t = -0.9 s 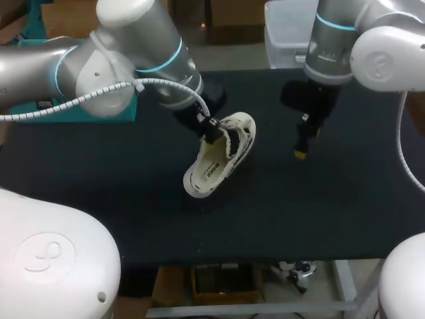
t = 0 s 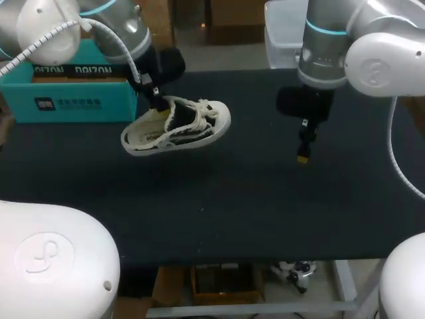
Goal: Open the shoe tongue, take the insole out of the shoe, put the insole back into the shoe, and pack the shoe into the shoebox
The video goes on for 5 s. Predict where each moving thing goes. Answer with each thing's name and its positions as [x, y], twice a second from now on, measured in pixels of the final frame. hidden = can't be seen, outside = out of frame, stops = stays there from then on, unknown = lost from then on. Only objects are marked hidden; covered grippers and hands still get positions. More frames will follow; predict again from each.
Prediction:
black and white canvas shoe: [177, 127] [137, 100] [106, 73] [84, 55] [68, 46] [71, 56] [76, 70] [79, 78] [80, 81] stops
robot's left gripper: [166, 107] [123, 80] [93, 54] [66, 28] [55, 25] [59, 39] [66, 54] [70, 60] [73, 46] [85, 48] [101, 78]

